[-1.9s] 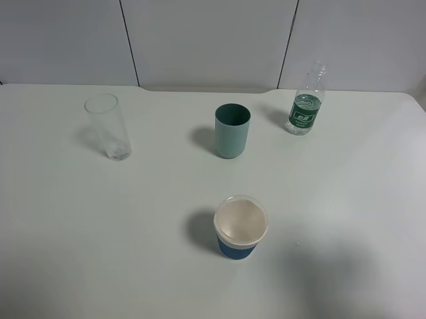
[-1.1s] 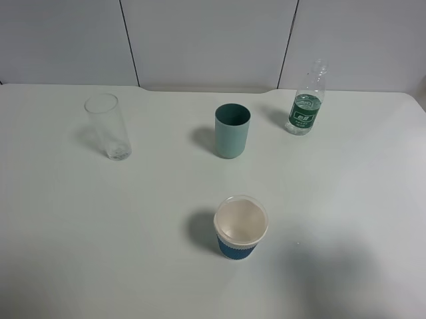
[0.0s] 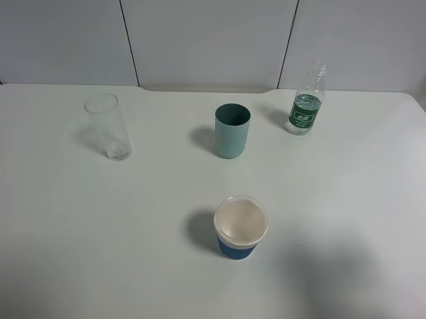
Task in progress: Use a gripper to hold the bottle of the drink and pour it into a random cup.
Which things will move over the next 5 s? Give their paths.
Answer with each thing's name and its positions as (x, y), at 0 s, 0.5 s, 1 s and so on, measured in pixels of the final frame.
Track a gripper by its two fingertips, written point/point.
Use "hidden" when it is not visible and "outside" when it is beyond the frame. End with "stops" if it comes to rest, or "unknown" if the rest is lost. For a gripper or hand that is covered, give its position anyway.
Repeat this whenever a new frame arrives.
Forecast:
black gripper: outside outside outside outside (422, 133)/(425, 117) (393, 127)/(425, 110) (364, 140)/(407, 121) (346, 143)/(388, 124) (322, 148)/(362, 130) (309, 138)/(346, 123) (308, 126)/(345, 112)

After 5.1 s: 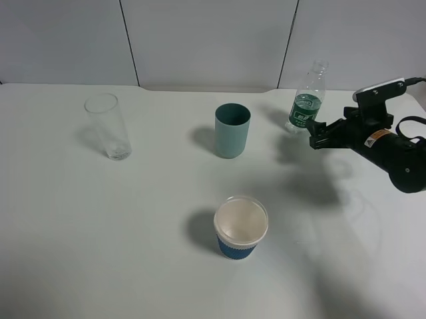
clear plastic bottle with green label: (308, 102) (308, 101) (308, 101) (308, 101) (305, 102) (304, 102) (310, 93) (313, 85) (294, 78) (292, 78) (300, 74)
black gripper: (308, 124)/(345, 110) (297, 121)/(332, 107) (289, 117)/(323, 102) (286, 111)/(319, 94) (286, 115)/(315, 102) (287, 115)/(314, 103) (293, 108)/(320, 97) (294, 101)/(321, 91) (276, 97)/(303, 86) (276, 101)/(302, 86) (288, 97)/(310, 77)

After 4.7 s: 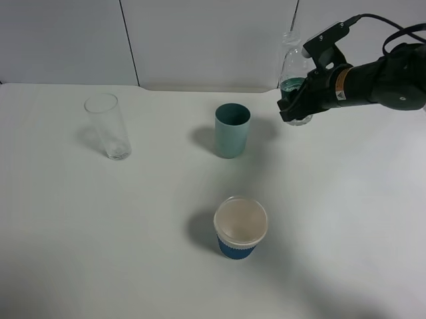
clear plastic bottle with green label: (295, 80) (303, 71) (304, 66) (300, 65) (296, 73) (291, 80) stops
black gripper: (280, 104)/(305, 88) (292, 93)/(313, 72) (297, 87)/(315, 62) (296, 86)/(311, 59) (290, 96)/(306, 64) (285, 105)/(301, 69) (285, 105)/(298, 67) (290, 103)/(299, 64) (292, 104)/(298, 64) (294, 104)/(296, 63) (295, 104)/(296, 62)

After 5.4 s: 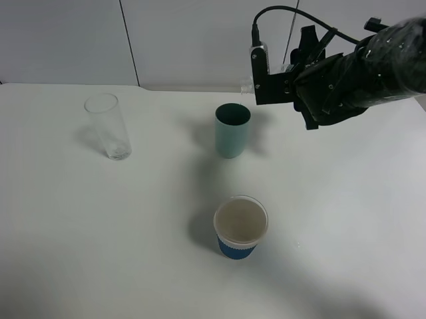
clear plastic bottle with green label: (292, 80) (292, 80) (292, 80) (292, 79) (292, 79) (292, 79) (292, 79) (293, 78) (292, 75) (288, 65) (287, 62)
black gripper: (296, 104)/(296, 62) (297, 103)/(295, 62) (299, 103)/(295, 62) (300, 102)/(294, 61) (301, 101)/(293, 61) (301, 101)/(293, 61) (303, 100)/(293, 60) (304, 100)/(293, 60) (304, 96)/(292, 56) (301, 85)/(287, 44) (302, 81)/(285, 42)

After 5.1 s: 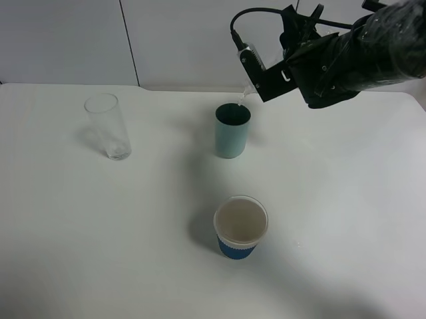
clear plastic bottle with green label: (288, 62) (288, 62) (288, 62) (288, 60) (288, 56) (291, 50) (293, 50) (293, 61) (302, 77) (302, 96) (303, 107)
black gripper: (303, 80)/(284, 42) (305, 77)/(281, 43) (307, 76)/(280, 43) (299, 77)/(286, 42) (282, 81)/(298, 39) (274, 75)/(304, 49) (276, 74)/(305, 56) (273, 85)/(304, 71) (281, 97)/(314, 87) (282, 111)/(315, 105) (283, 121)/(315, 116)

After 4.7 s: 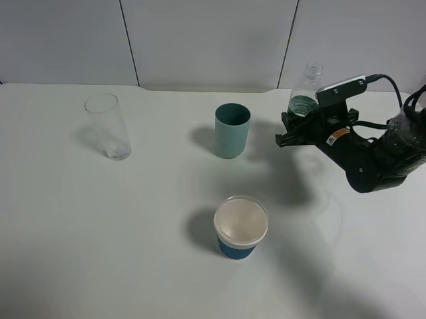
clear plastic bottle with green label: (303, 102) (302, 110) (303, 113) stops
black gripper: (283, 116)/(315, 111) (283, 123)/(315, 118) (284, 124)/(316, 121) (283, 124)/(317, 122) (277, 125)/(323, 122) (277, 106)/(328, 100) (309, 71)/(351, 64) (359, 37)/(388, 32) (410, 4)/(425, 0) outside outside

